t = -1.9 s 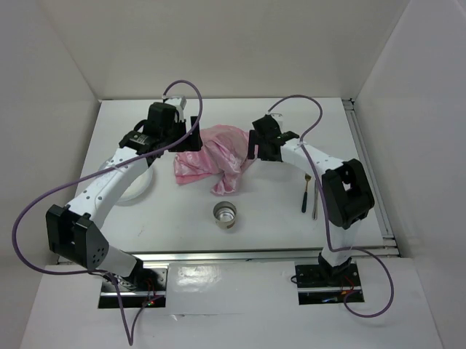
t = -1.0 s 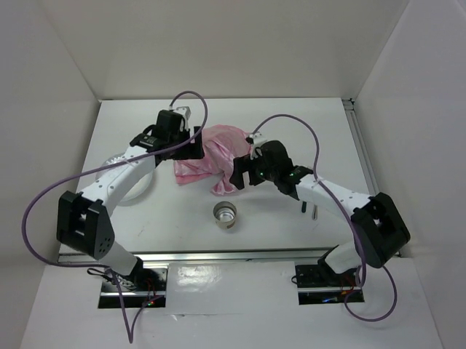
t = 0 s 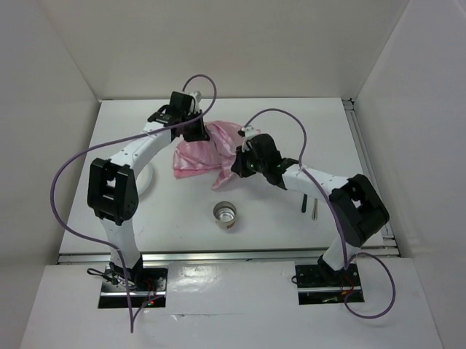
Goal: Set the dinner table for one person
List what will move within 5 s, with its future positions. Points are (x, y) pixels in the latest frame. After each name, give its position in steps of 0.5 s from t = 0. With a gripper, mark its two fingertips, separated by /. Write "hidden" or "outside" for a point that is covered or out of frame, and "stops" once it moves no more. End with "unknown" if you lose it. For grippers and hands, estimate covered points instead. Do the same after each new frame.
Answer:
pink satin placemat: (215, 152) (216, 132) (223, 152) (230, 155) (231, 154) (238, 147) (232, 141) (224, 140) (220, 140) stops
robot's left gripper: (207, 139)/(207, 139) (186, 81)/(186, 81) (171, 138)/(189, 137) (167, 169)/(178, 166) (180, 199)/(198, 193) (194, 150)/(194, 150) (178, 139)/(178, 139) (169, 128)/(188, 125) (161, 147)/(171, 145) (167, 182)/(184, 176) (182, 173)/(182, 173)
robot's right gripper: (233, 167)/(233, 167) (262, 93)/(262, 93) (272, 148)/(290, 145) (289, 151)/(300, 153) (303, 156)/(311, 163) (305, 149)/(318, 159) (285, 157)/(297, 165) (279, 163)/(288, 174) (276, 162)/(283, 171) (280, 168)/(280, 168) (279, 167)/(279, 167)

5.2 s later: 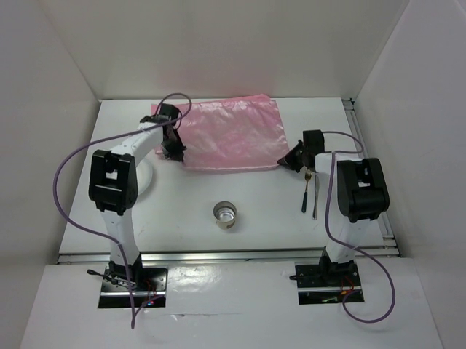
pink satin placemat: (221, 135) (221, 118) (225, 132) (229, 142) (229, 142) (228, 149) (226, 158) stops
metal cup: (225, 215) (225, 215) (225, 215) (225, 215) (225, 215) (225, 215) (225, 215) (225, 215) (225, 215) (225, 215) (228, 194)
robot's left gripper: (180, 159)/(180, 159) (163, 126)/(174, 124) (158, 166)/(168, 163) (164, 180)/(178, 174) (173, 176)/(173, 176) (169, 188)/(169, 188) (168, 191)/(168, 191) (153, 186)/(170, 179) (149, 157)/(164, 151) (146, 157)/(161, 151) (147, 163)/(162, 157)
robot's right gripper: (279, 162)/(279, 162) (283, 137)/(283, 137) (284, 163)/(284, 163) (284, 164)/(284, 164) (285, 166)/(285, 166) (287, 178)/(287, 178) (289, 192)/(289, 193) (289, 181)/(306, 192) (241, 163)/(259, 162) (227, 208)/(239, 203) (234, 204)/(234, 204)

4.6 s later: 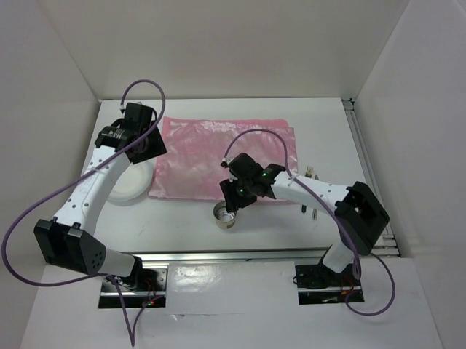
metal cup: (225, 215) (229, 187) (263, 148) (283, 125) stops
white plate: (125, 177) (125, 177) (125, 177) (125, 177) (125, 177) (125, 177) (125, 176) (126, 173) (146, 151) (196, 135) (233, 155)
robot's left gripper: (146, 157)/(162, 152) (148, 165)/(163, 160) (146, 165)/(162, 159) (123, 173)/(143, 161) (113, 190)/(130, 173) (114, 216)/(122, 195) (117, 207)/(121, 190) (125, 193)/(126, 188) (114, 164)/(115, 161) (189, 138)/(192, 136) (214, 152)/(216, 150)
robot's right gripper: (228, 211)/(237, 206) (239, 180)/(239, 180) (281, 122)/(281, 122) (292, 126)/(292, 126) (276, 117)/(295, 122) (286, 97)/(308, 102) (281, 115)/(303, 120) (282, 115)/(305, 120) (283, 118)/(306, 123) (303, 126)/(326, 134) (304, 131)/(328, 139)

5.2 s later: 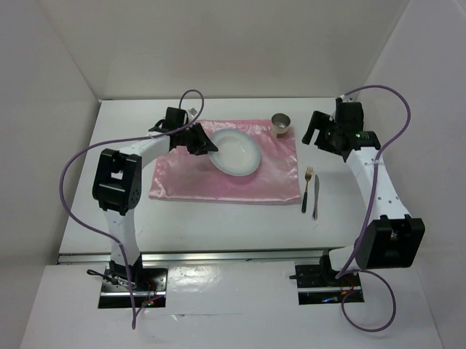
gold fork with dark handle: (307, 189) (307, 189) (307, 189) (308, 189) (294, 150) (221, 139) (184, 153) (183, 156) (181, 160) (179, 160) (177, 161)
robot's left gripper: (215, 151)/(217, 150) (209, 160)/(219, 154) (200, 158)/(218, 150) (198, 137)/(217, 129) (194, 135)/(213, 126) (170, 122)/(191, 112) (135, 118)/(155, 104) (133, 122)/(154, 109) (134, 124)/(154, 111) (154, 143)/(166, 136) (171, 173)/(183, 168)
robot's right gripper: (304, 139)/(326, 147) (303, 175)/(316, 183) (301, 191)/(311, 197) (302, 199)/(305, 201) (294, 171)/(298, 172) (222, 152)/(225, 152) (184, 166)/(187, 167) (181, 168)/(187, 169) (175, 163)/(187, 165) (228, 156)/(239, 157) (311, 167)/(323, 175)

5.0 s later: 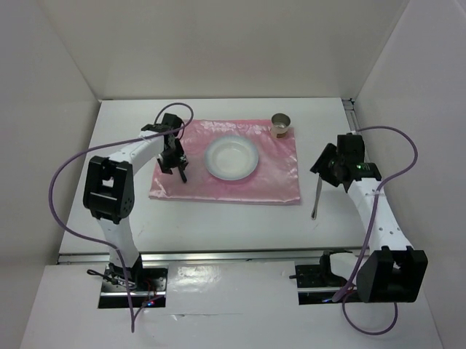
gold fork with dark handle: (177, 161) (177, 161) (179, 160) (189, 151) (188, 158) stops
robot's left gripper: (171, 173)/(183, 168) (178, 170)/(184, 167) (180, 170)/(183, 169) (186, 159)/(189, 159) (184, 166)/(187, 166) (179, 165)/(192, 167) (174, 137)/(189, 138) (167, 122)/(184, 119) (168, 123)/(184, 121) (170, 124)/(186, 122) (172, 127)/(187, 124)
robot's right gripper: (311, 169)/(323, 177) (315, 171)/(326, 179) (314, 171)/(325, 179) (314, 171)/(325, 180) (314, 175)/(327, 184) (313, 186)/(326, 195) (310, 194)/(322, 202) (311, 200)/(319, 206) (316, 201)/(316, 201) (316, 176)/(317, 176) (314, 195)/(322, 201)

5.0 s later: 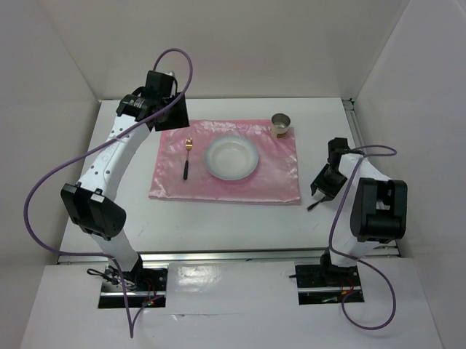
silver table knife: (325, 197) (325, 197) (324, 196) (325, 192) (320, 179) (292, 161) (282, 168) (277, 168) stops
robot's left gripper: (172, 127)/(187, 124) (172, 126)/(188, 124) (172, 126)/(188, 124) (172, 126)/(188, 124) (172, 126)/(188, 124) (170, 126)/(186, 123) (169, 126)/(185, 124) (168, 126)/(184, 124) (168, 126)/(184, 124) (168, 119)/(185, 116) (163, 120)/(180, 117)
robot's right gripper: (314, 195)/(322, 201) (314, 199)/(322, 205) (319, 202)/(320, 203) (321, 199)/(322, 200) (316, 182)/(318, 183) (285, 173)/(287, 173) (278, 178)/(279, 179) (277, 177)/(278, 178) (270, 175)/(281, 176) (281, 144)/(304, 150) (305, 145)/(327, 156)

